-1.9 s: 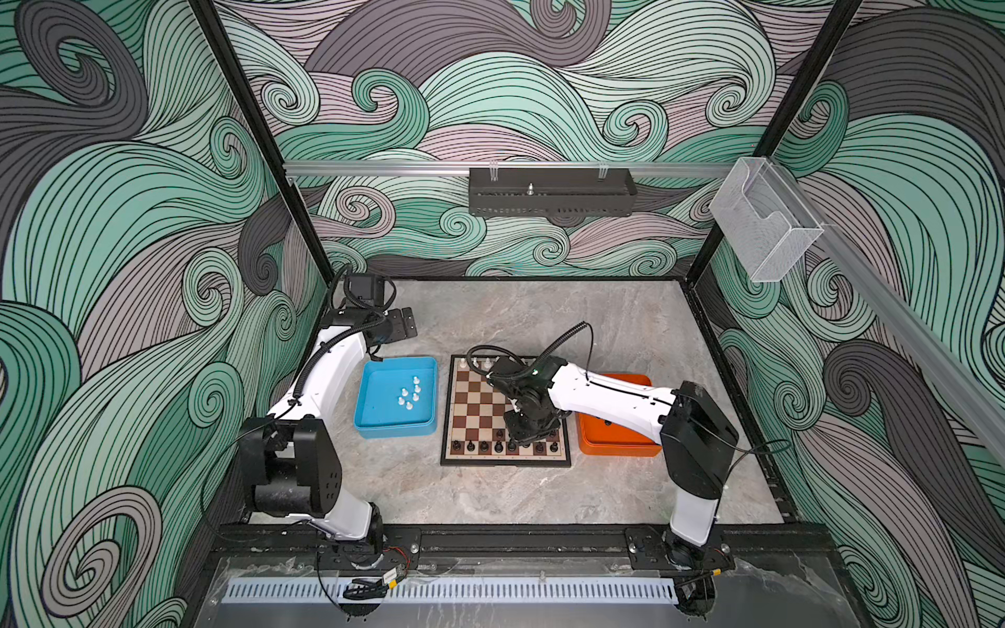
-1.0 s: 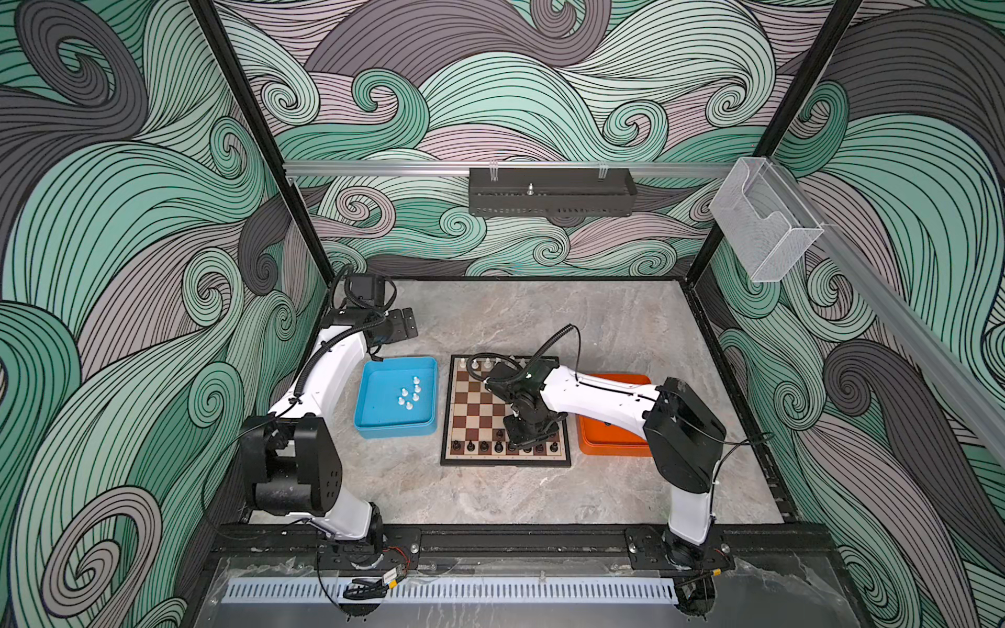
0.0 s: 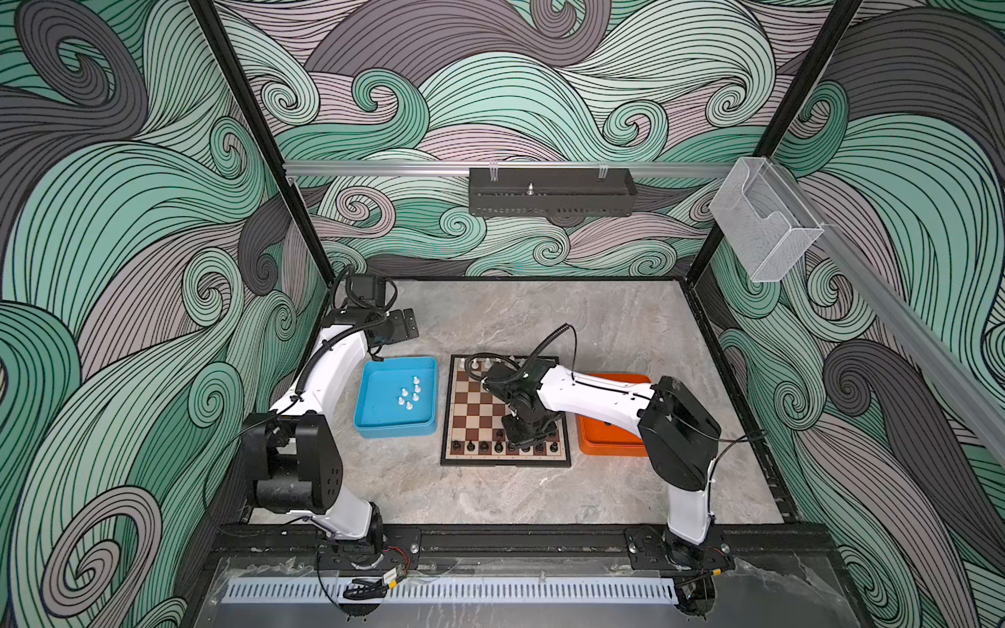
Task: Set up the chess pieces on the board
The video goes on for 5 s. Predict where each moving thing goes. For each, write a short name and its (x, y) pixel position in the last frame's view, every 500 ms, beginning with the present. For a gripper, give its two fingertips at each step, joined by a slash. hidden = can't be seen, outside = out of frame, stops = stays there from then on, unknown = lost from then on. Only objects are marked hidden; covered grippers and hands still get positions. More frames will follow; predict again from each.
robot's left gripper: (374, 336)/(411, 325) (374, 336)/(411, 325) (374, 336)/(411, 325) (374, 336)/(411, 325) (375, 336)/(411, 325) (376, 336)/(413, 325) (374, 365)/(408, 349) (384, 405)/(403, 395) (388, 403)/(404, 395) stops
robot's right gripper: (523, 445)/(529, 443) (524, 447)/(530, 445) (522, 446)/(531, 443) (522, 443)/(531, 440) (520, 436)/(530, 432) (533, 390)/(572, 387) (568, 365)/(609, 369) (582, 358)/(622, 364) stops

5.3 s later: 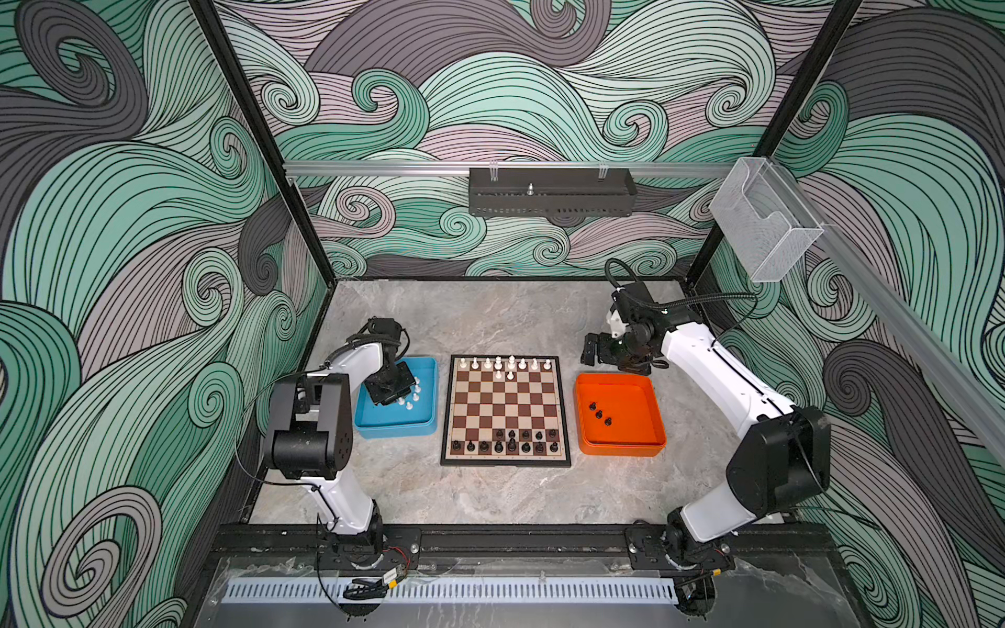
white pawn: (400, 402) (400, 402) (401, 402) (401, 403) (400, 405) (396, 403) hidden hidden hidden (462, 375) (462, 375)
robot's left gripper: (395, 399)/(402, 395) (397, 399)/(402, 396) (399, 400)/(405, 397) (401, 399)/(404, 398) (398, 403)/(401, 402) (394, 399)/(397, 398) (431, 369)/(434, 369) (450, 364)/(452, 364) (458, 369)/(460, 369) stops

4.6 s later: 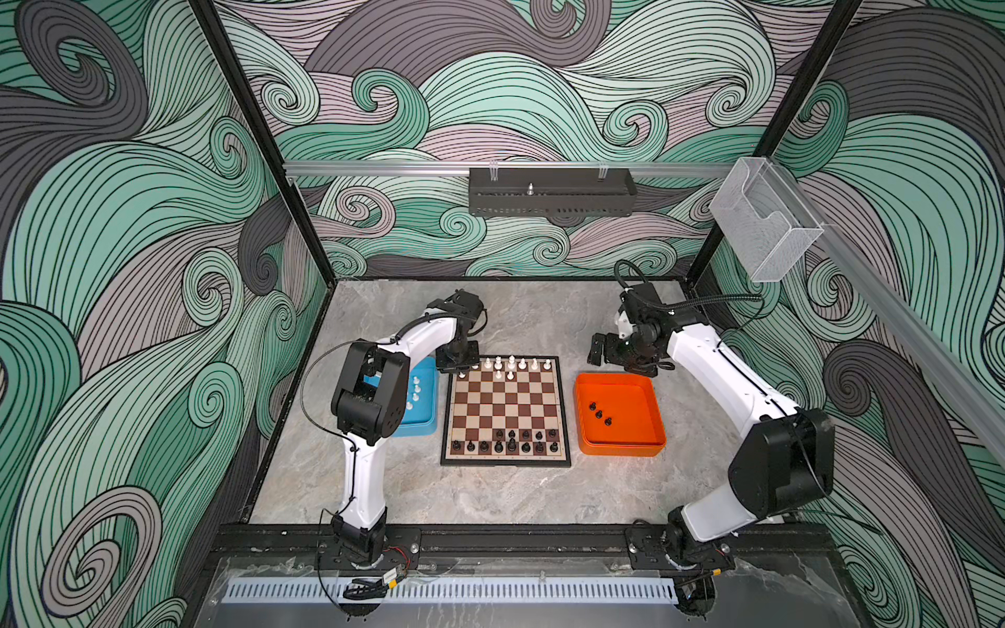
robot's left gripper: (461, 371)/(464, 371) (462, 371)/(464, 371) (461, 372)/(465, 371) (458, 372)/(467, 371) (450, 363)/(474, 360) (418, 361)/(456, 354) (370, 395)/(403, 381) (389, 394)/(406, 386) (396, 396)/(408, 391) stops

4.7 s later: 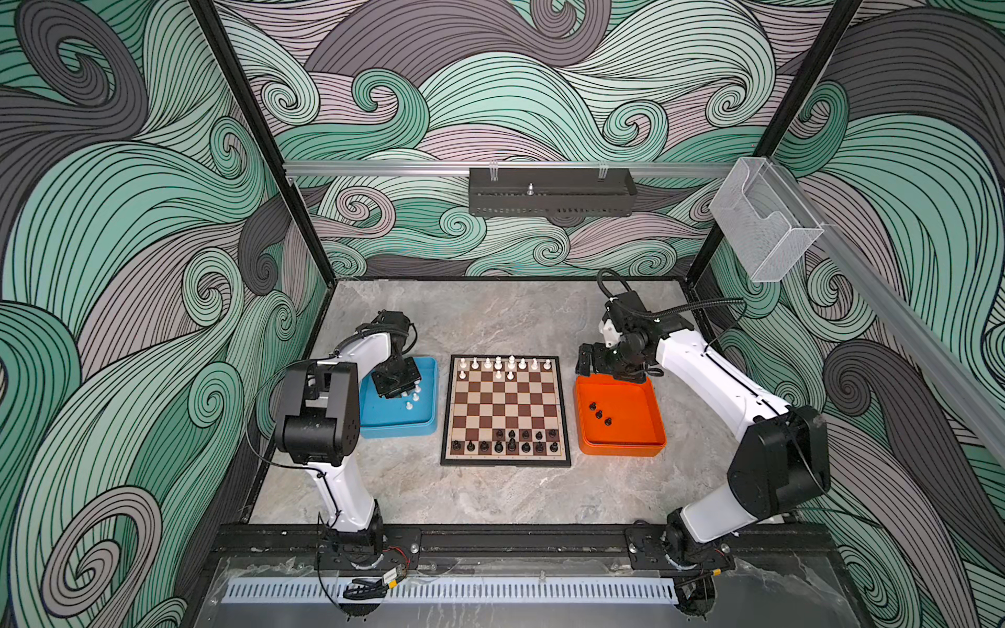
white pawn: (405, 392) (405, 393) (404, 394) (404, 394) (404, 394) (405, 389) hidden hidden hidden (474, 374) (474, 375)
robot's left gripper: (401, 395)/(407, 392) (402, 395)/(406, 393) (399, 395)/(406, 392) (400, 394)/(405, 392) (400, 394)/(404, 392) (403, 386)/(407, 385) (432, 371)/(436, 371) (466, 369)/(470, 369) (473, 368)/(477, 368) stops

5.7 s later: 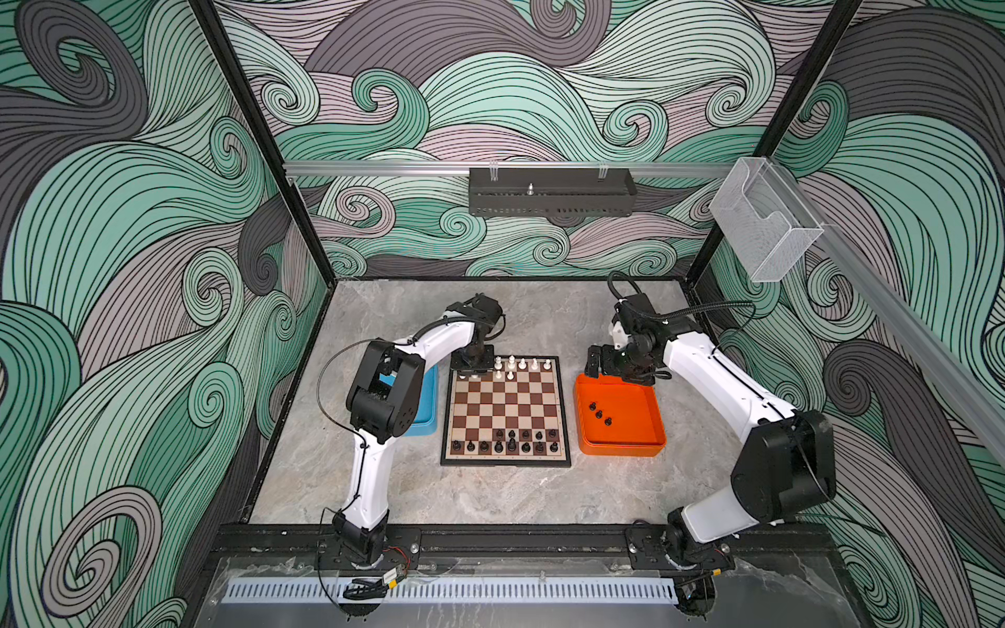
robot's left gripper: (472, 373)/(480, 373) (463, 362)/(478, 360) (415, 362)/(455, 357) (368, 400)/(407, 385) (382, 417)/(410, 406) (391, 414)/(410, 406) (397, 410)/(413, 404) (402, 410)/(411, 406) (405, 405)/(410, 403) (402, 402)/(406, 401) (402, 394)/(406, 393)
robot's right gripper: (586, 372)/(625, 379) (586, 373)/(625, 379) (579, 372)/(616, 379) (535, 376)/(570, 378) (515, 394)/(550, 393) (519, 392)/(554, 391) (524, 390)/(559, 390) stops

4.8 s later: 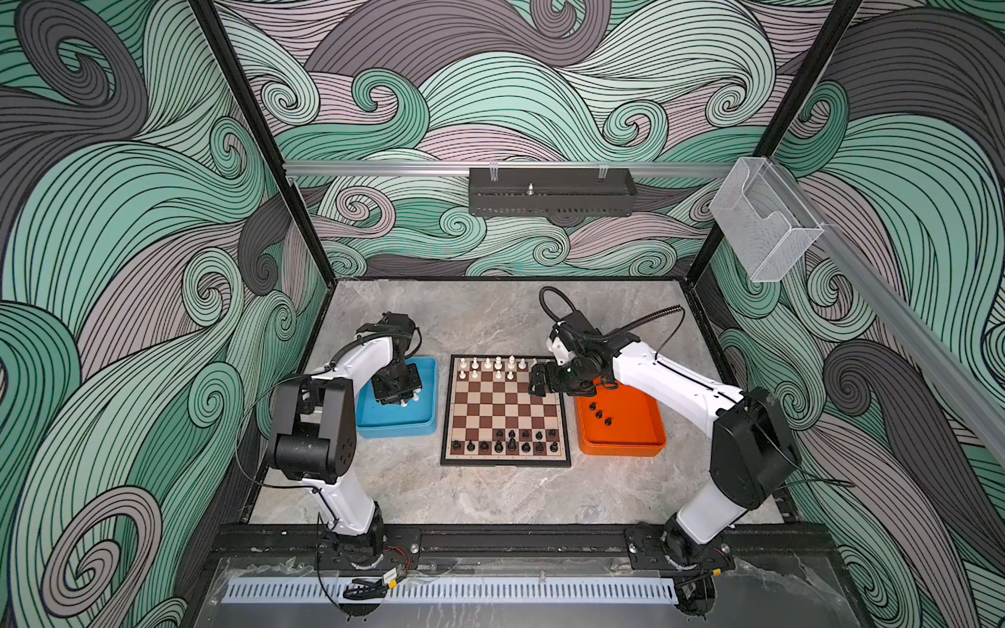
white pawn: (404, 402) (420, 386) (454, 376) (484, 368) (485, 370) stops
robot's left gripper: (401, 401)/(405, 400) (417, 373)/(422, 372) (466, 357)/(471, 357) (483, 363)/(488, 363) (481, 365)/(490, 365) (478, 371)/(487, 371) (478, 374)/(487, 375) (481, 371)/(488, 371) stops
robot's right gripper: (530, 391)/(566, 391) (538, 384)/(573, 386) (558, 376)/(594, 381) (564, 378)/(600, 383) stops

